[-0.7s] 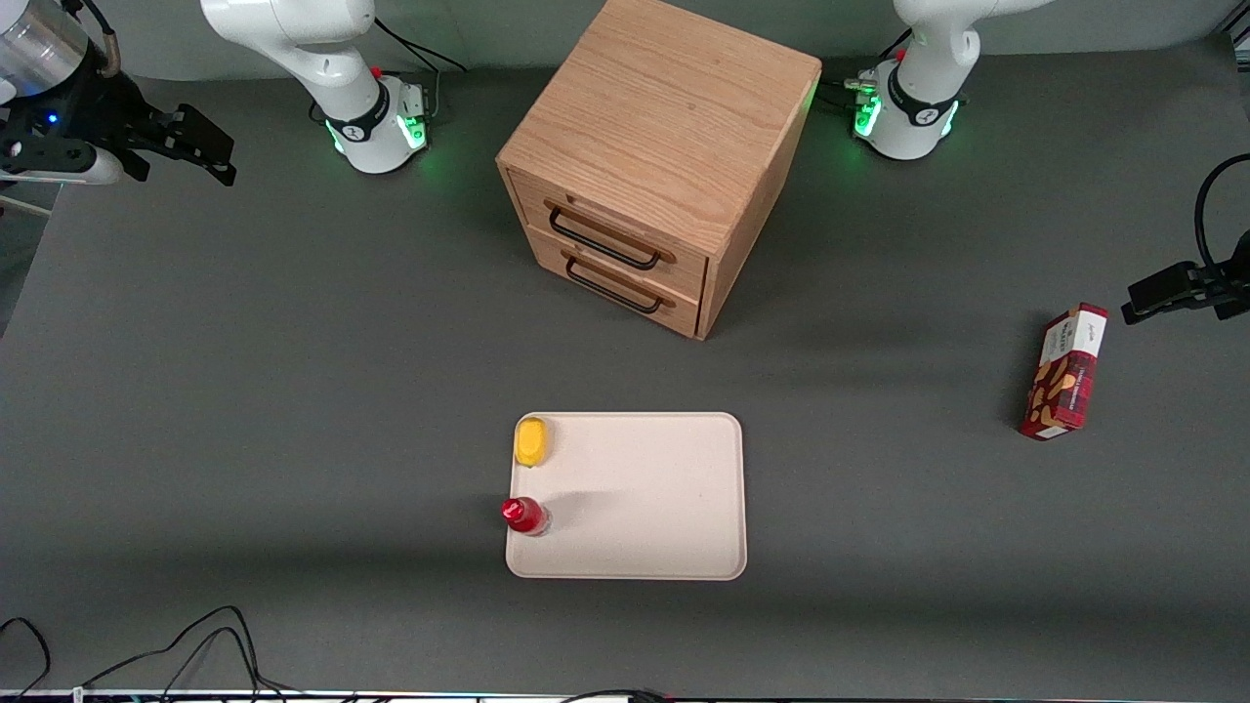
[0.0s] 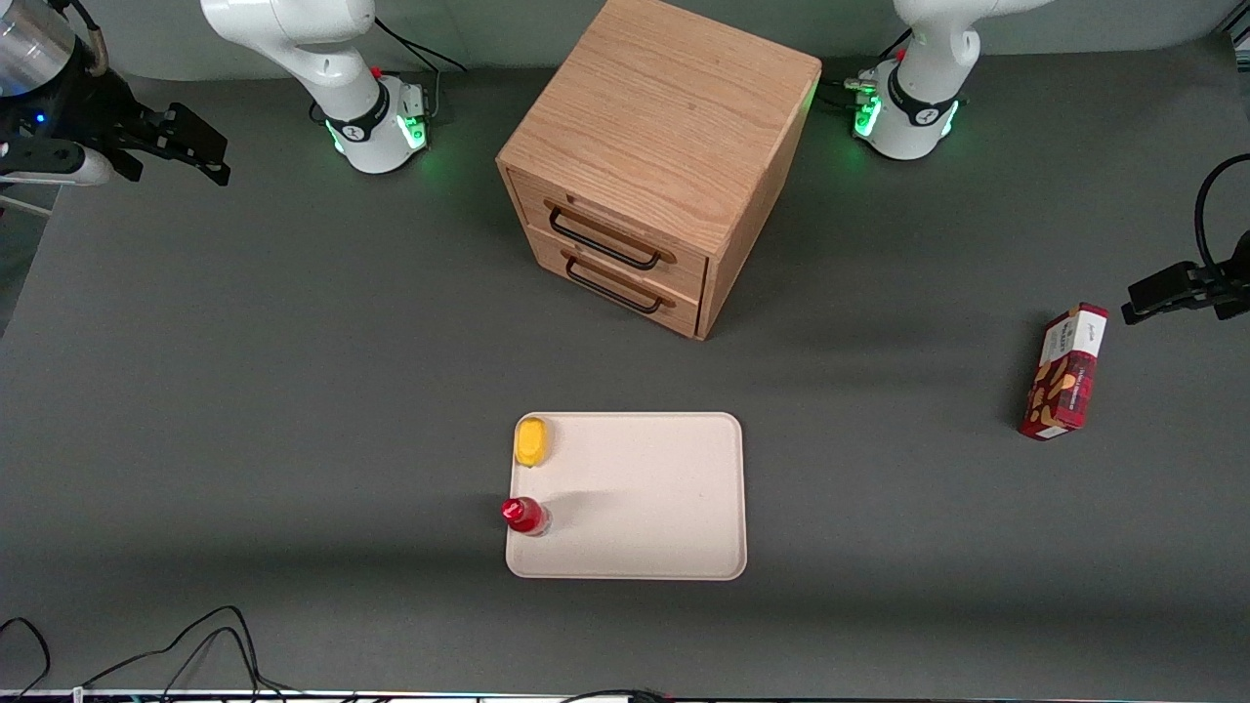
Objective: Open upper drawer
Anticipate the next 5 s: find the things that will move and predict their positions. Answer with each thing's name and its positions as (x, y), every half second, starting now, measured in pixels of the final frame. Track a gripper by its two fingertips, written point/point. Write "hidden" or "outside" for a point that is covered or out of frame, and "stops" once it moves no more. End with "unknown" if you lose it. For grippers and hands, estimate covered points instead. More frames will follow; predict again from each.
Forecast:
upper wooden drawer with black handle: (646, 164) (646, 164) (646, 164) (646, 164) (646, 164) (645, 167) (641, 174) (638, 180) (624, 204) (607, 234) (593, 259)
left gripper: (225, 182)/(225, 146) (332, 173)/(333, 144) (440, 165)/(441, 142) (525, 177)/(525, 157) (575, 220)/(571, 199) (598, 246)/(591, 226) (599, 255)/(590, 239) (599, 265)/(588, 253) (582, 292)/(569, 280) (559, 324)/(544, 312) (538, 351)/(522, 339)

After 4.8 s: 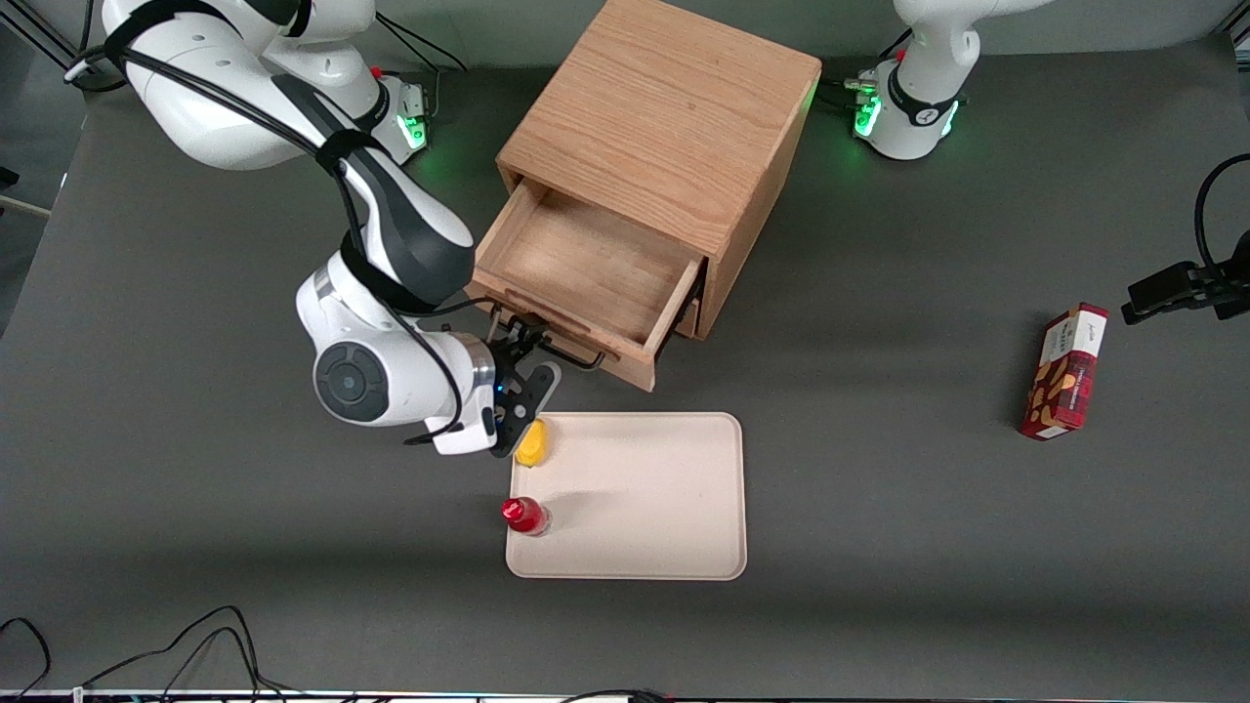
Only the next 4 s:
upper wooden drawer with black handle: (596, 254) (585, 272) (575, 290) (570, 300) stops
left gripper: (543, 346)/(527, 334) (526, 362)/(509, 351) (508, 379)/(491, 367) (480, 380)/(463, 364) (443, 368)/(427, 343) (405, 356)/(391, 322) (353, 282)/(344, 247) (300, 201)/(296, 168) (271, 158)/(269, 125)

